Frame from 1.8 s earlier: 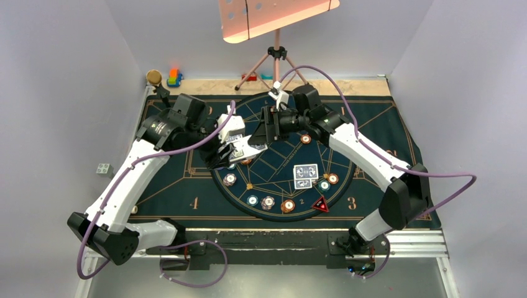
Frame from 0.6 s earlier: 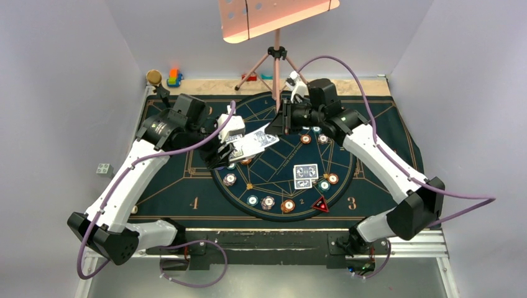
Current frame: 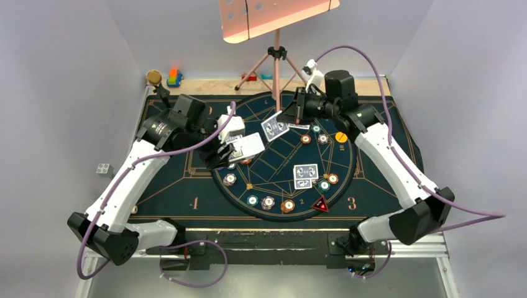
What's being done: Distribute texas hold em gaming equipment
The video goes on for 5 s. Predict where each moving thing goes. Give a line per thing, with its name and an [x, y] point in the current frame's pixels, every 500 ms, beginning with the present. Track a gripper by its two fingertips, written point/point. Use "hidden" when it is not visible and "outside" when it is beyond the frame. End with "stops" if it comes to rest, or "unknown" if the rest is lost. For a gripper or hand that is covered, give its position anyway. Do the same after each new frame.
deck of blue-backed playing cards: [246, 147] [243, 153] [240, 157] [239, 159] [239, 161] [238, 163] [240, 158] [241, 155] [242, 152] stops
black three playing card: [275, 126] [284, 126] hidden hidden [273, 146] stops
ten of hearts playing card: [248, 147] [245, 152] [240, 157] [240, 159] [240, 161] [239, 163] [241, 158] [243, 155] [244, 152] [245, 149] [247, 148]
left gripper: [236, 142]/[240, 160] [231, 146]/[236, 165] [227, 151]/[232, 170] [226, 153]/[231, 172] [226, 154]/[231, 173] [226, 155]/[231, 174] [228, 152]/[233, 171] [229, 149]/[234, 168] [230, 146]/[236, 165] stops
right gripper: [276, 119]/[278, 121] [285, 120]/[287, 123] [268, 142]/[271, 145] [262, 147]/[266, 148] [258, 147]/[265, 147] [251, 146]/[262, 147] [269, 120]/[276, 122] [265, 123]/[271, 125] [255, 135]/[260, 138] [245, 147]/[250, 150] [248, 146]/[251, 149]

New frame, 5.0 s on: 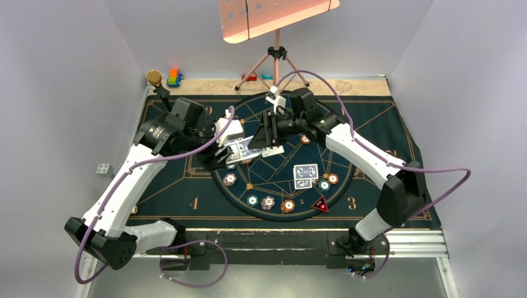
ten of hearts playing card: [246, 148] [253, 144] [260, 135] [273, 128] [289, 130] [293, 142] hidden [273, 149] stops
blue-backed playing card: hidden [244, 149] [244, 149] [245, 149] [244, 150] [242, 152] [239, 157] [239, 157] [240, 157] [244, 155] [265, 147]
right gripper: [248, 147]/[251, 149] [254, 142]/[257, 144] [262, 132]/[265, 134] [275, 125]/[277, 128] [288, 128]/[291, 130] [280, 145]/[284, 146] [260, 155]/[265, 154] [259, 156]/[264, 154] [258, 155]/[266, 153] [256, 150]/[265, 149] [271, 116]/[277, 117]

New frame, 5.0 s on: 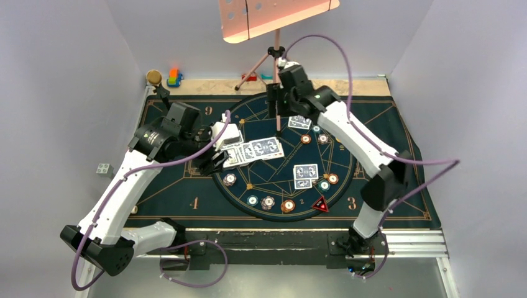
deck of blue-backed playing cards: [238, 156] [238, 162] [236, 163] stops
blue-backed playing card: [265, 147] [299, 191] [305, 212] [307, 217] stops
blue-backed playing card: [257, 151] [295, 187] [296, 200] [296, 201] [296, 201] [296, 201] [296, 201] [297, 202] stops
blue-backed playing card: [252, 152] [287, 169] [287, 169] [287, 169] [287, 169] [287, 169] [287, 169] hidden [287, 169] stops
left gripper: [227, 149]/[233, 167] [230, 155]/[235, 172] [227, 156]/[231, 174] [226, 158]/[231, 175] stops
right gripper: [271, 115]/[278, 116] [276, 136]/[282, 133] [278, 140]/[285, 138] [280, 152]/[287, 150] [279, 156]/[287, 155] [281, 167]/[289, 165] [282, 179]/[291, 176] [288, 194]/[296, 190] [294, 205]/[303, 202] [288, 198]/[297, 195] [290, 195]/[298, 192]

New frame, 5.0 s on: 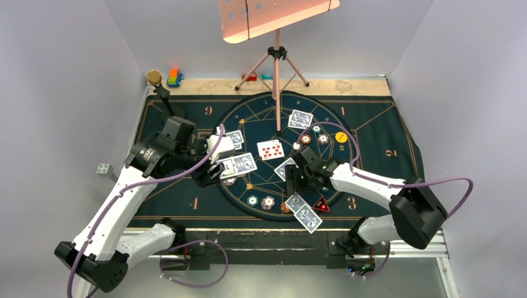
blue-backed playing card: [287, 169] [287, 169] [287, 169] [287, 169] [287, 169] [287, 169] [287, 169] [287, 169] [286, 171] [284, 172] [276, 175]
right gripper: [290, 194]/[298, 192] [293, 199]/[300, 197] [293, 203]/[300, 201] [292, 198]/[300, 197] [291, 203]/[299, 202] [291, 188]/[299, 187] [291, 168]/[298, 167] [290, 152]/[298, 151] [289, 160]/[297, 159] [287, 168]/[295, 167] [282, 172]/[291, 171]

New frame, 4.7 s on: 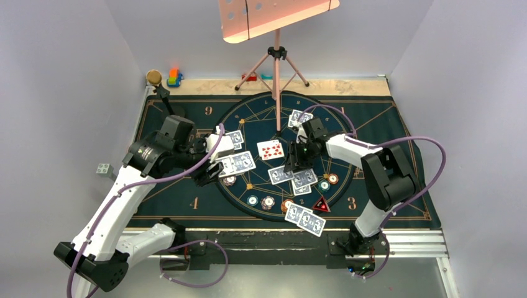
blue-backed playing card: [281, 174] [272, 176] [264, 178] [264, 178] [263, 179] [253, 185] [248, 189] stops
court playing card: [240, 162] [240, 163] [239, 163] [239, 164] [239, 164] [238, 163] [238, 162] [237, 162] [239, 159] [244, 155] [246, 153]
right gripper: [285, 171]/[293, 170] [280, 172]/[288, 171] [274, 173]/[282, 171] [268, 171]/[275, 169] [267, 169]/[274, 168] [259, 178]/[266, 175] [255, 181]/[263, 178] [258, 167]/[267, 168] [273, 149]/[283, 153] [270, 142]/[280, 147] [248, 151]/[256, 153]

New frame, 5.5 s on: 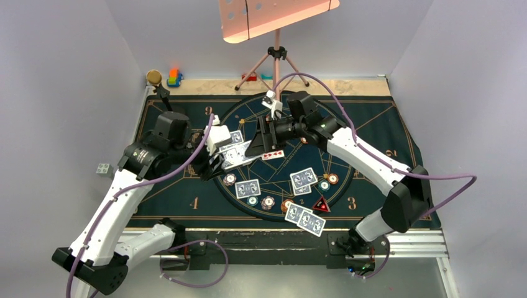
deck of blue-backed playing cards: [236, 156] [236, 157] [236, 158] [236, 158] [236, 158] [234, 159] stops
court playing card: [246, 152] [250, 149] [255, 147] [259, 144] [270, 129] hidden hidden hidden [277, 159] stops
left gripper: [225, 150]/[231, 169] [225, 150]/[231, 169] [224, 151]/[230, 170] [224, 151]/[230, 170] [224, 151]/[230, 170] [223, 153]/[228, 172] stops
right gripper: [245, 154]/[250, 156] [253, 150]/[256, 152] [260, 148]/[263, 149] [264, 142]/[267, 145] [273, 129]/[276, 131] [286, 131]/[289, 133] [268, 152]/[272, 152] [259, 161]/[266, 159] [262, 158]/[270, 155] [271, 140]/[279, 138] [269, 133]/[279, 138]

